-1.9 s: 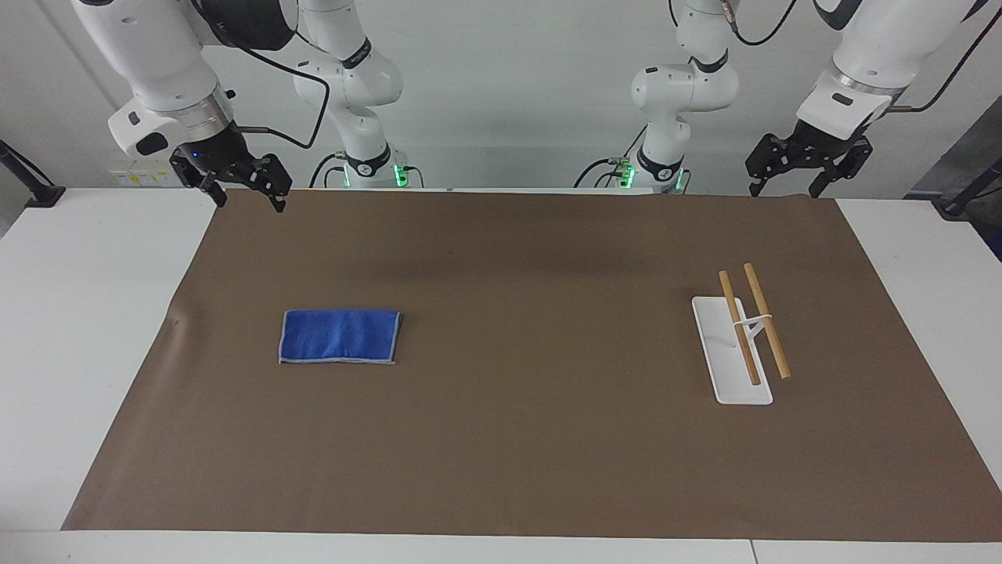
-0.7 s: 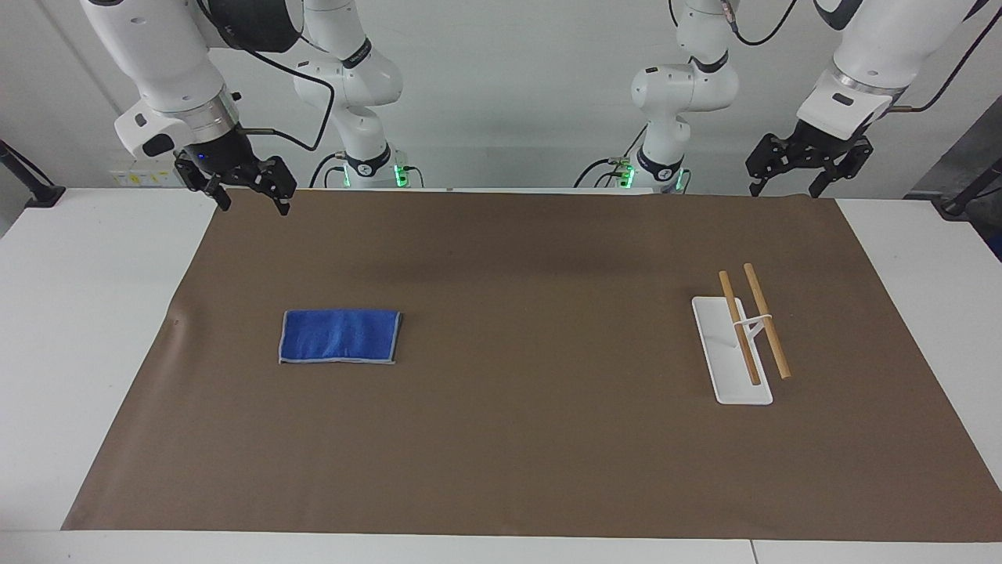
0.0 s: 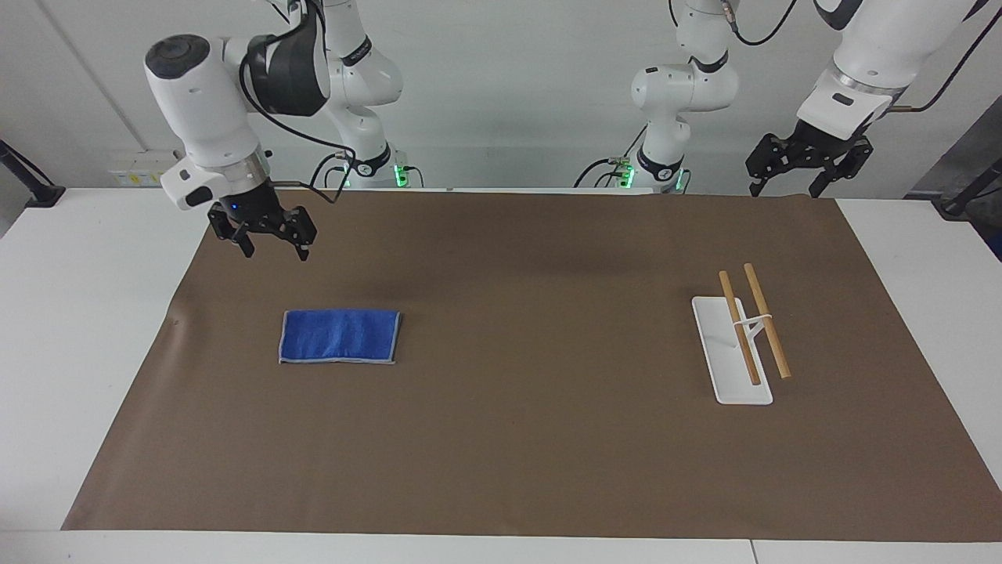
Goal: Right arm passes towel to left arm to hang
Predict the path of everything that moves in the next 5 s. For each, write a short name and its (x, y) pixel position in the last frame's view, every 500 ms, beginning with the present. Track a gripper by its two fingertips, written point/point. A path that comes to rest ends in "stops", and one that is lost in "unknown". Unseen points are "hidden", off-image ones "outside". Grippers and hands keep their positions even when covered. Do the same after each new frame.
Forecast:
blue towel: (340, 337) (340, 337) (340, 337) (340, 337) (340, 337) (340, 339) (346, 343) (378, 340) (449, 313) (510, 281) (544, 259)
robot's left gripper: (757, 192)/(812, 193) (757, 192)/(812, 193) (757, 192)/(812, 193) (757, 192)/(812, 193) (757, 192)/(812, 193) (757, 192)/(812, 193) (757, 192)/(812, 193) (757, 192)/(812, 193) (757, 192)/(812, 193) (750, 190)/(805, 191) (702, 213)/(742, 214)
robot's right gripper: (256, 258)/(306, 261) (294, 306)/(339, 307) (310, 328)/(354, 325) (316, 338)/(358, 334) (317, 339)/(359, 335) (329, 341)/(350, 339) (341, 340)/(343, 340) (371, 333)/(373, 333) (439, 310)/(441, 309) (502, 274)/(503, 273) (534, 253)/(535, 252)

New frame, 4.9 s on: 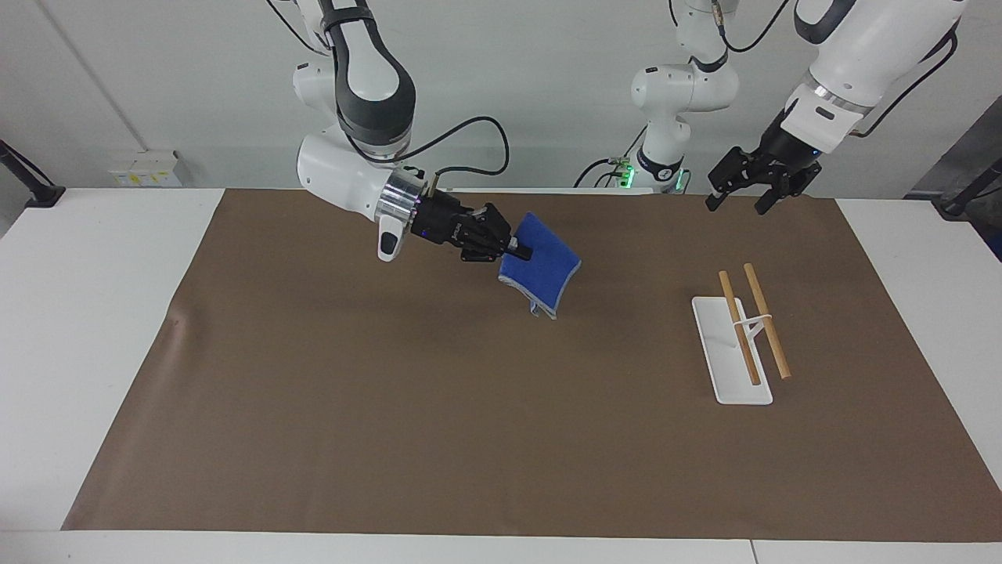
blue towel: (540, 262) (560, 248) (568, 243) (568, 241) (568, 239) (569, 238) (571, 239) (574, 244) (590, 263) (642, 286) (691, 311)
robot's left gripper: (711, 208)/(756, 210) (665, 219)/(691, 216) (624, 220)/(633, 211) (594, 223)/(594, 216) (595, 228)/(589, 225) (592, 232)/(585, 231) (591, 249)/(588, 248) (596, 250)/(595, 250) (602, 253)/(602, 253) (658, 278)/(658, 278) (714, 307)/(714, 307)
robot's right gripper: (529, 257)/(530, 256) (554, 238)/(555, 237) (556, 236)/(557, 235) (557, 233)/(557, 231) (557, 230)/(557, 229) (557, 230)/(557, 229) (557, 230)/(557, 229) (557, 230)/(557, 229) (536, 257)/(545, 235) (467, 293)/(495, 267) (380, 317)/(424, 305)

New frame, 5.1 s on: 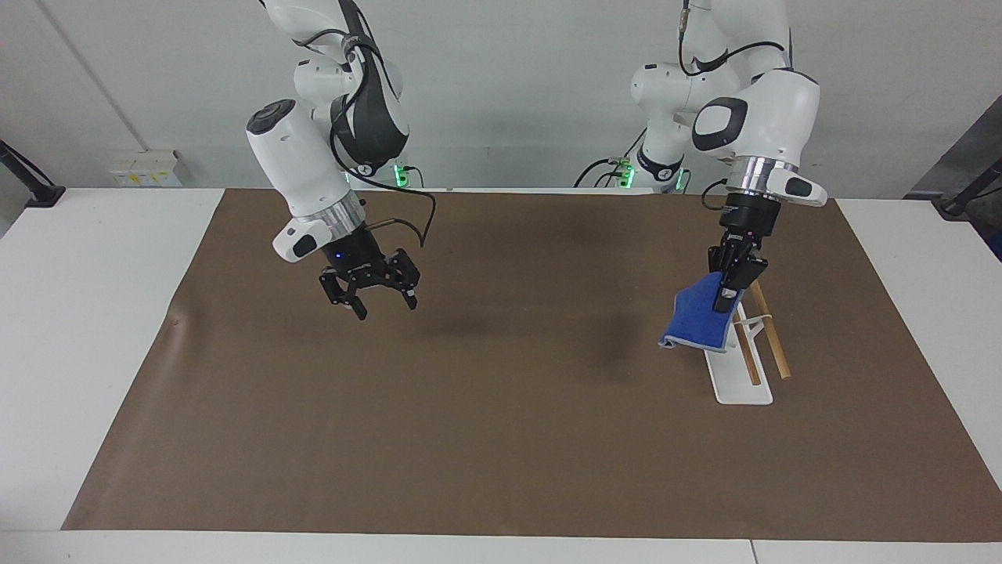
blue towel: (701, 316) (744, 325) (765, 327) (776, 326) (775, 328) (774, 330) (758, 334) (750, 335) stops
robot's left gripper: (724, 312)/(724, 312) (778, 323)/(777, 322) (822, 322)/(821, 322) (840, 324)/(839, 323) (844, 324)/(836, 322) (877, 319)/(840, 313) (906, 304)/(856, 297) (895, 300)/(846, 287) (788, 305)/(776, 284) (730, 288)/(762, 278) (747, 258)/(801, 255)
robot's right gripper: (364, 316)/(410, 307) (328, 283)/(380, 279) (272, 247)/(328, 249) (211, 196)/(270, 202) (238, 204)/(293, 209) (237, 199)/(292, 203) (235, 202)/(290, 205) (236, 202)/(290, 205) stops

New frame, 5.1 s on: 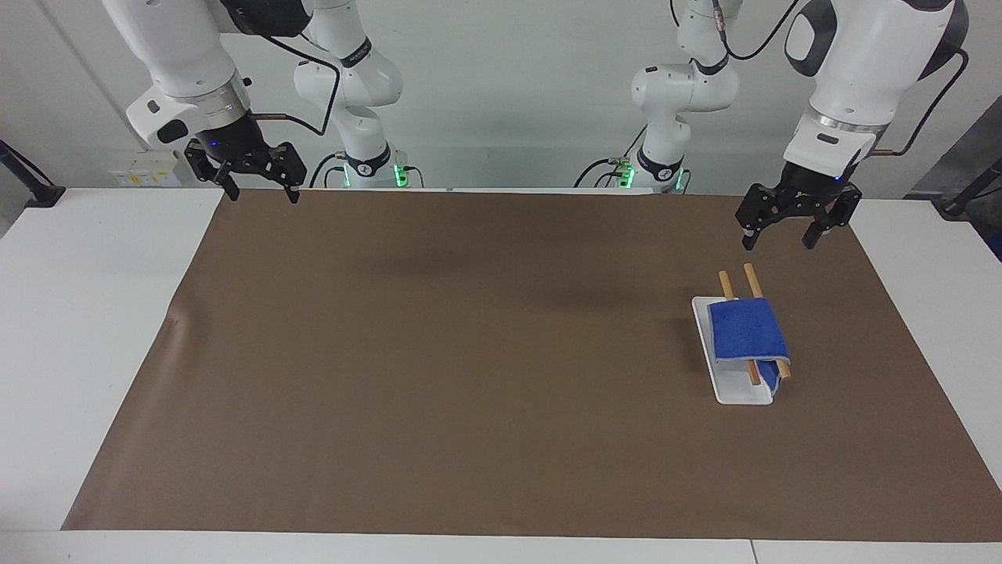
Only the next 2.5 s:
robot's left gripper: (751, 247)/(806, 245) (754, 206)/(812, 208) (761, 193)/(819, 195) (761, 193)/(819, 194) (768, 192)/(825, 193) (772, 191)/(830, 193)

